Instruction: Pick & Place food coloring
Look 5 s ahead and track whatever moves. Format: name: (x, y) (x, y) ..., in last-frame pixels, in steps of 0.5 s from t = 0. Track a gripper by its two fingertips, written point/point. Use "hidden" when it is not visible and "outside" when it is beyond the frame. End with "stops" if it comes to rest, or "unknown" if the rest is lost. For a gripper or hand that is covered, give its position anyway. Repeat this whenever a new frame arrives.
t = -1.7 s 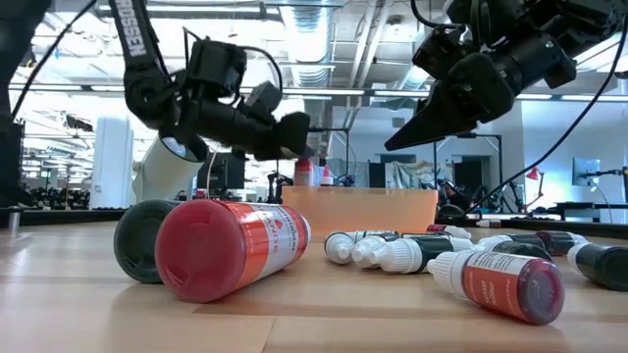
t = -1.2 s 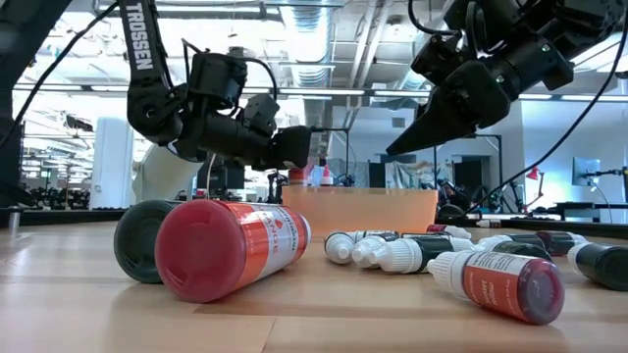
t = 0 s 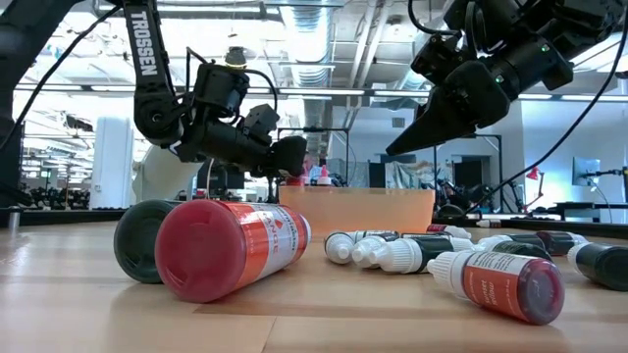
large red food coloring bottle: (234, 248) (234, 248) (234, 248) (234, 248) (234, 248) (234, 248) (234, 248) (234, 248) (234, 248) (234, 248) (260, 246)
large dark green bottle: (169, 241) (169, 241) (169, 241) (169, 241) (169, 241) (169, 241) (169, 241) (169, 241) (169, 241) (169, 241) (194, 240)
small dark white-capped bottle: (341, 247) (341, 247) (341, 247) (341, 247) (341, 247) (341, 247) (341, 247) (341, 247) (341, 247) (341, 247) (359, 248)
robot's left gripper: (296, 171)/(304, 172) (293, 171)/(301, 172) (294, 173)/(302, 173) (296, 178)/(308, 179) (292, 178)/(304, 180) (298, 170)/(310, 171) (300, 154)/(312, 157) (315, 96)/(323, 96) (245, 87)/(223, 68) (151, 115)/(80, 56) (142, 256)/outside
robot's right gripper: (391, 151)/(387, 153) (391, 151)/(387, 153) (391, 151)/(387, 153) (391, 151)/(387, 153) (392, 150)/(387, 153) (392, 150)/(387, 153) (392, 150)/(387, 153) (392, 150)/(387, 153) (405, 76)/(384, 89) (402, 87)/(370, 99) (391, 103)/(368, 114)

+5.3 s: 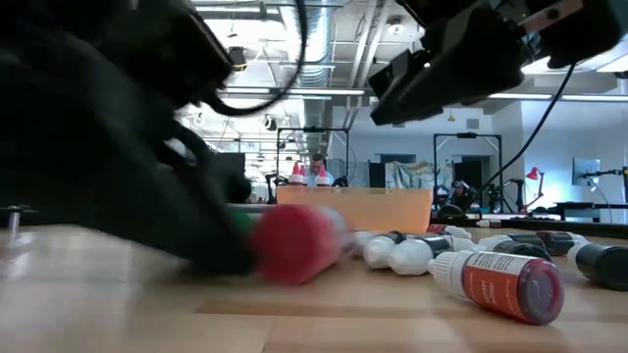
large red food coloring bottle: (300, 242) (350, 234) (362, 232) (367, 231) (370, 229) (372, 228) (383, 227) (391, 227) stops
large dark green bottle: (232, 238) (298, 230) (299, 228) (300, 227) (300, 227) (300, 227) (309, 227) (319, 226) stops
robot's left gripper: (261, 264)/(213, 248) (333, 249)/(331, 253) (338, 246)/(339, 250) (353, 220)/(357, 220) (354, 220)/(357, 220) (372, 210)/(376, 209) (355, 240)/(357, 244) (386, 209)/(393, 207) (384, 216)/(390, 213) (400, 200)/(408, 196) (292, 175)/(290, 182)
robot's right gripper: (401, 114)/(378, 123) (393, 157)/(377, 159) (410, 199)/(400, 198) (414, 210)/(406, 208) (416, 210)/(408, 210) (413, 246)/(406, 243) (410, 231)/(404, 228) (400, 216)/(396, 215) (398, 216)/(394, 214) (390, 210)/(387, 208) (367, 150)/(370, 157)

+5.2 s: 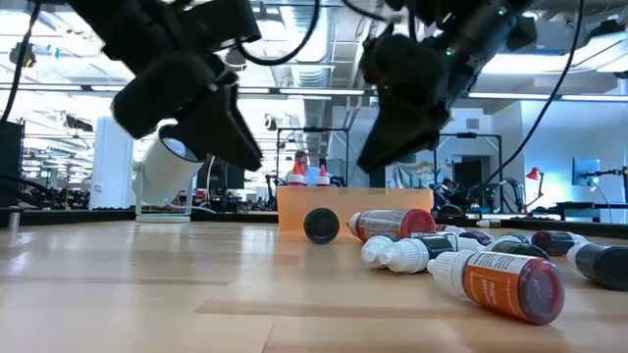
large red food coloring bottle: (391, 227) (390, 227) (399, 227) (434, 225) (447, 216) (441, 227) (458, 227) (455, 225) (450, 221) (446, 200) (429, 117)
robot's left gripper: (262, 158)/(260, 168) (247, 158)/(246, 166) (252, 151)/(253, 156) (252, 149)/(254, 153) (253, 147)/(254, 150) (253, 147)/(255, 150) (253, 148)/(254, 150) (253, 151)/(255, 155) (253, 151)/(255, 154) (254, 147)/(258, 151) (250, 137)/(254, 142)
robot's right gripper: (360, 169)/(365, 174) (353, 191)/(365, 195) (366, 207)/(380, 209) (390, 248)/(399, 247) (416, 234)/(415, 232) (418, 228)/(414, 227) (434, 250)/(428, 246) (434, 250)/(427, 246) (422, 240)/(417, 236) (419, 227)/(413, 225) (398, 111)/(392, 120)

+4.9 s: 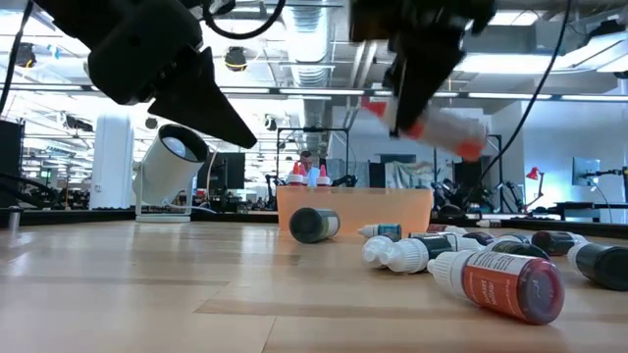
large red food coloring bottle: (429, 126) (431, 56) (426, 65) (420, 87) (414, 108) (365, 131) (343, 163) (347, 174) (348, 184) (350, 191) (352, 194)
robot's left gripper: (251, 139)/(254, 144) (246, 129)/(250, 132) (248, 120)/(254, 122) (250, 107)/(259, 110) (262, 112)/(274, 120) (265, 121)/(276, 132) (254, 122)/(265, 135) stops
robot's right gripper: (401, 130)/(395, 138) (401, 38)/(396, 50) (448, 66)/(443, 75) (437, 75)/(439, 82) (408, 89)/(414, 95) (353, 118)/(359, 124) (333, 148)/(340, 154) (335, 157)/(343, 162) (335, 165)/(345, 170) (337, 169)/(348, 173) (339, 170)/(347, 173)

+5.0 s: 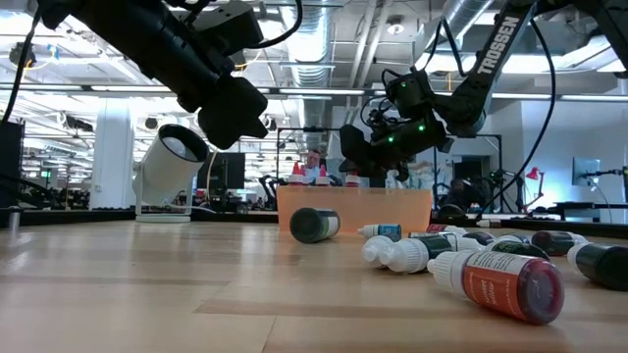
robot's right gripper: (339, 170)/(347, 173) (337, 172)/(345, 175) (334, 166)/(342, 170) (331, 158)/(339, 161) (341, 137)/(347, 138) (352, 179)/(357, 178) (347, 202)/(352, 200) (354, 202)/(359, 200) (350, 192)/(356, 191) stops

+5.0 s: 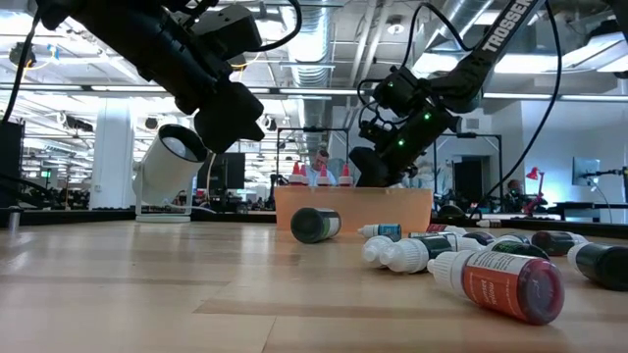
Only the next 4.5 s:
robot's left gripper: (252, 124)/(262, 137) (252, 124)/(262, 137) (252, 124)/(262, 137) (252, 124)/(262, 137) (258, 137)/(267, 148) (321, 156)/(331, 151) (325, 133)/(340, 119) (313, 162)/(332, 150) (324, 194)/(344, 188) (313, 216)/(337, 212)
robot's right gripper: (354, 195)/(359, 195) (351, 192)/(357, 191) (353, 191)/(358, 191) (354, 190)/(360, 190) (362, 158)/(368, 158) (392, 116)/(394, 117) (431, 68)/(431, 70) (491, 1)/(486, 9) outside outside

